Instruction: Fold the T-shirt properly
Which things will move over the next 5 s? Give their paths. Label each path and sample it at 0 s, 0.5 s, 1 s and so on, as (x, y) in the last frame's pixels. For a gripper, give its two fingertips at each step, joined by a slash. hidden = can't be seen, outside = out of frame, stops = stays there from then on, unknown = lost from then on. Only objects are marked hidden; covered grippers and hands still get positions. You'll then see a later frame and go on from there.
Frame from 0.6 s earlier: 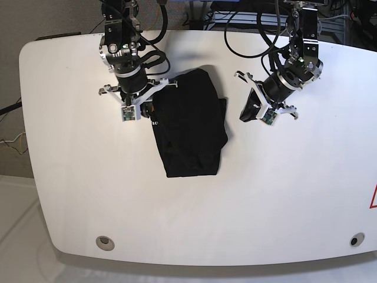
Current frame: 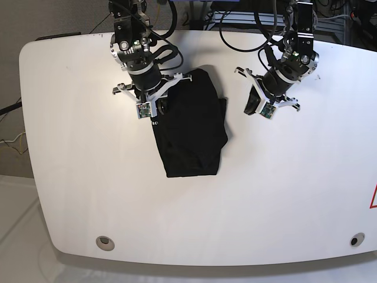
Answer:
black folded T-shirt: (190, 124) (198, 129) (206, 135) (211, 139) stops
robot's left gripper: (248, 113)/(248, 113) (248, 109)/(248, 109) (249, 108)/(248, 107) (261, 110)/(260, 110) (275, 122)/(275, 121) (275, 122)/(274, 122) (275, 121)/(274, 121) (279, 121)/(279, 121) (325, 117)/(325, 117) (369, 101)/(368, 101) (365, 69)/(365, 69)
robot's right gripper: (164, 113)/(163, 113) (175, 118)/(174, 118) (186, 128)/(186, 128) (187, 140)/(187, 140) (183, 143)/(182, 143) (172, 146)/(171, 146) (168, 151)/(168, 151) (157, 157)/(157, 156) (95, 134)/(95, 134) (47, 97)/(46, 96) (20, 53)/(20, 53)

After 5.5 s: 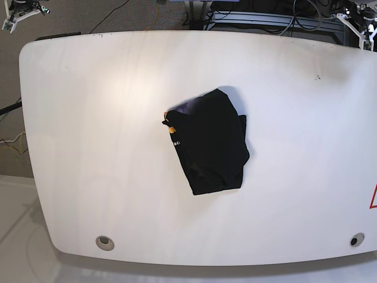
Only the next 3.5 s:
robot's left gripper: (354, 33)/(353, 33) (325, 9)/(324, 9) outside outside (277, 12)/(277, 12) (255, 17)/(254, 16) (246, 21)/(246, 21) (249, 21)/(249, 20)
robot's right gripper: (23, 16)/(23, 16) outside outside outside outside outside (154, 0)/(154, 0) outside

